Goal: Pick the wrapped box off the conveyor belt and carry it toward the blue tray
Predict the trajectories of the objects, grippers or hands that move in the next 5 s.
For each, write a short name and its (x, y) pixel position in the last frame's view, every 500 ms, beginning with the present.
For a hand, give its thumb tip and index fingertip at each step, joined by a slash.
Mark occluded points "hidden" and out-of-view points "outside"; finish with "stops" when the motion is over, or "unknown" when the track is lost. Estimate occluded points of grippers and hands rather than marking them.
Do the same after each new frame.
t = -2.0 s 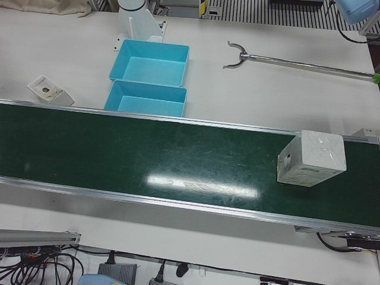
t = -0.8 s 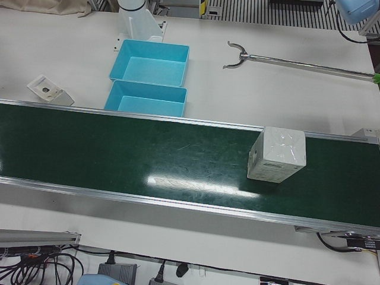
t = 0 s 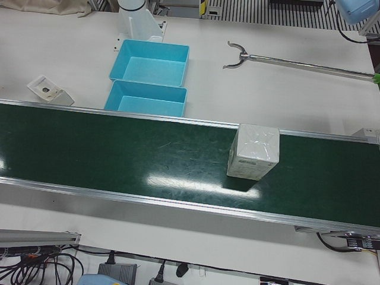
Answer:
white plastic-wrapped box: (253, 153) (239, 151) (225, 149) (210, 148) (195, 146) (181, 144) (167, 143) (154, 141) (140, 140) (126, 138) (114, 137)

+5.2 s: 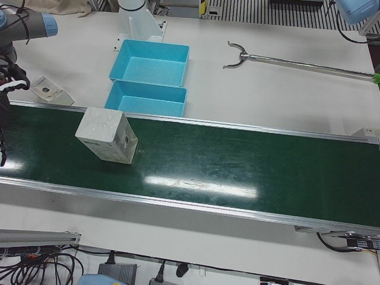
white plastic-wrapped box: (107, 136) (95, 134) (82, 133) (70, 131) (58, 130) (46, 128) (38, 120) (37, 97) (36, 75) (62, 56) (91, 37)
five-fingered robot hand: (26, 84)/(2, 165) (27, 87)/(3, 167) (28, 90)/(4, 169) (30, 92)/(7, 171) (35, 92)/(14, 170) (39, 92)/(20, 169) (40, 86)/(22, 156) (36, 70)/(15, 122) (31, 53)/(8, 88) (57, 38)/(40, 63) (85, 24)/(75, 39)

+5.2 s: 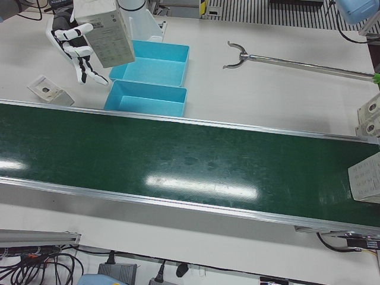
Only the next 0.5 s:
white plastic-wrapped box: (105, 28) (120, 99)
white plastic-wrapped box: (378, 177) (369, 174)
five-fingered robot hand: (99, 17)/(92, 27) (97, 28)/(80, 34)

